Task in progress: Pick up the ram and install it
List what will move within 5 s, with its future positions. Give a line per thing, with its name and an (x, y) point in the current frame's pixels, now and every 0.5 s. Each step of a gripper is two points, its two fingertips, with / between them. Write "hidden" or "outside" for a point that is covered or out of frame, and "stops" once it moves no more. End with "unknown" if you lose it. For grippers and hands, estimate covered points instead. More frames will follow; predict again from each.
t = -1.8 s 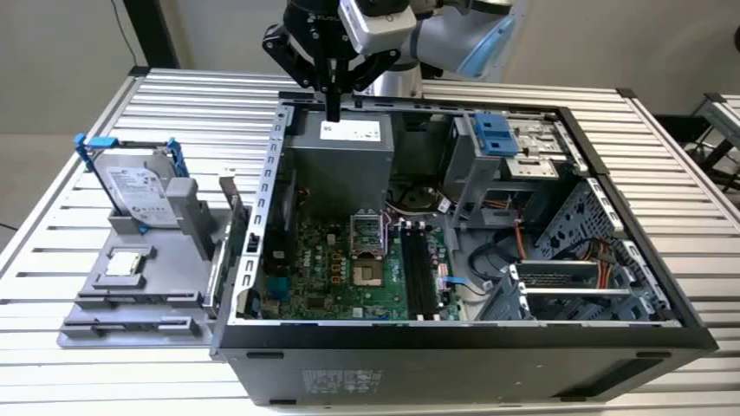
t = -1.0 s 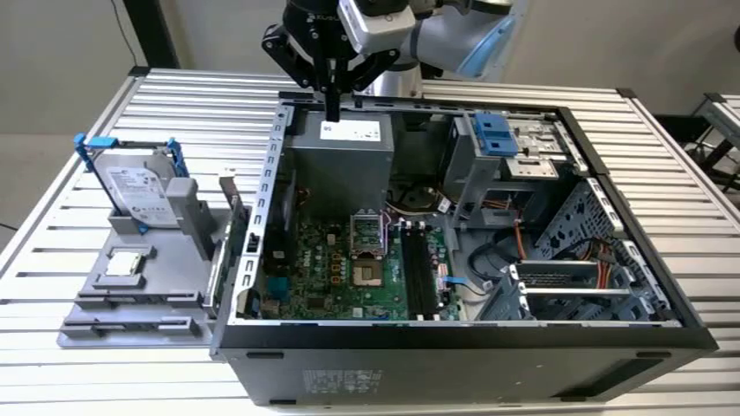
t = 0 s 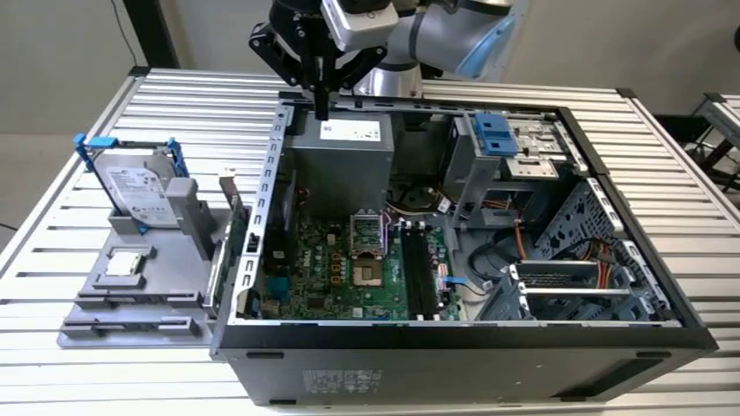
gripper: (324, 116)/(324, 116) (317, 115)/(317, 115) (311, 114)/(311, 114) (305, 113)/(305, 113) (299, 111)/(299, 111) (292, 110)/(292, 110) (282, 110)/(282, 110) (271, 109)/(271, 109) (258, 109)/(258, 109) (245, 108)/(245, 108) (231, 108)/(231, 108)

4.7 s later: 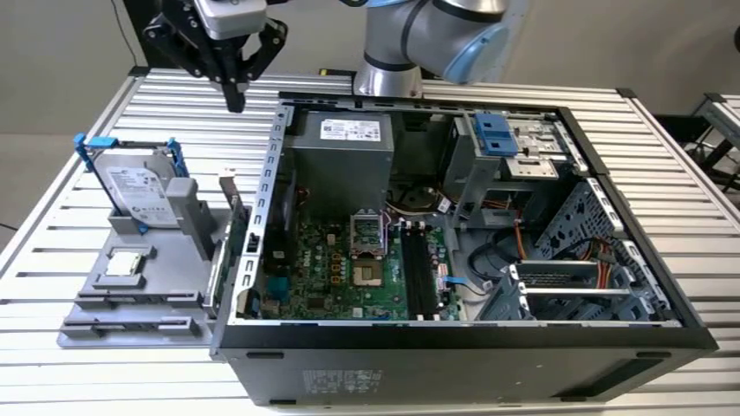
gripper: (240, 108)/(240, 108) (225, 108)/(225, 108) (210, 108)/(210, 108) (195, 107)/(195, 107) (182, 107)/(182, 107) (171, 107)/(171, 107) (162, 106)/(162, 106) (151, 106)/(151, 106) (141, 105)/(141, 105) (132, 105)/(132, 105) (123, 104)/(123, 104)

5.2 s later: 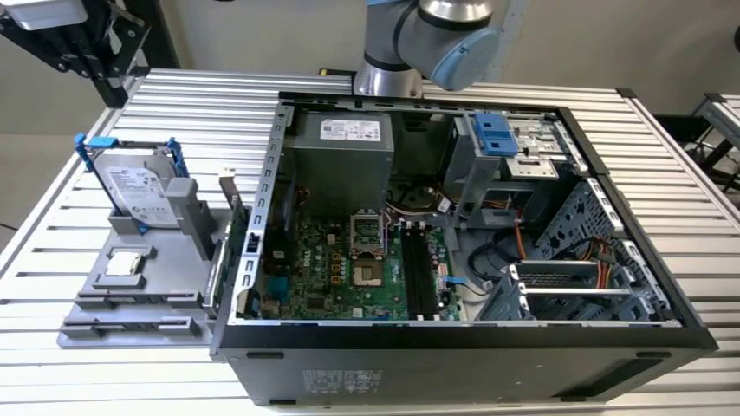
gripper: (119, 104)/(119, 104) (113, 104)/(113, 104) (107, 103)/(107, 103) (101, 102)/(101, 102) (99, 102)/(99, 102) (98, 103)/(98, 103) (94, 109)/(94, 109) (91, 114)/(91, 114) (86, 121)/(86, 121) (81, 128)/(81, 128) (77, 133)/(77, 133)

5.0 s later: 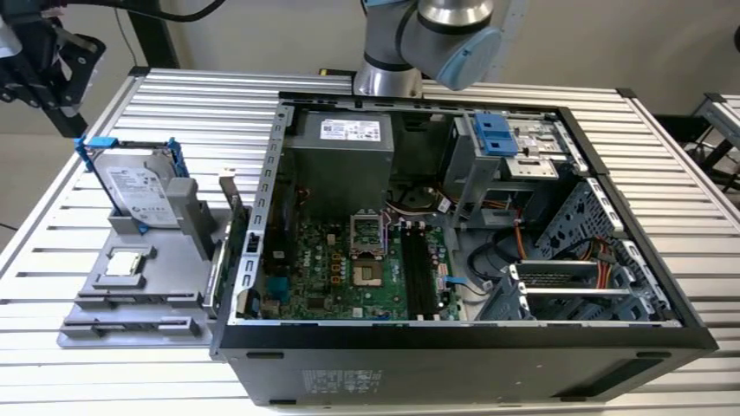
gripper: (77, 133)/(77, 133) (74, 138)/(74, 138) (69, 144)/(69, 144) (64, 151)/(64, 151) (57, 161)/(57, 161) (49, 173)/(49, 173) (42, 184)/(42, 184) (35, 195)/(35, 195) (31, 200)/(31, 200) stops

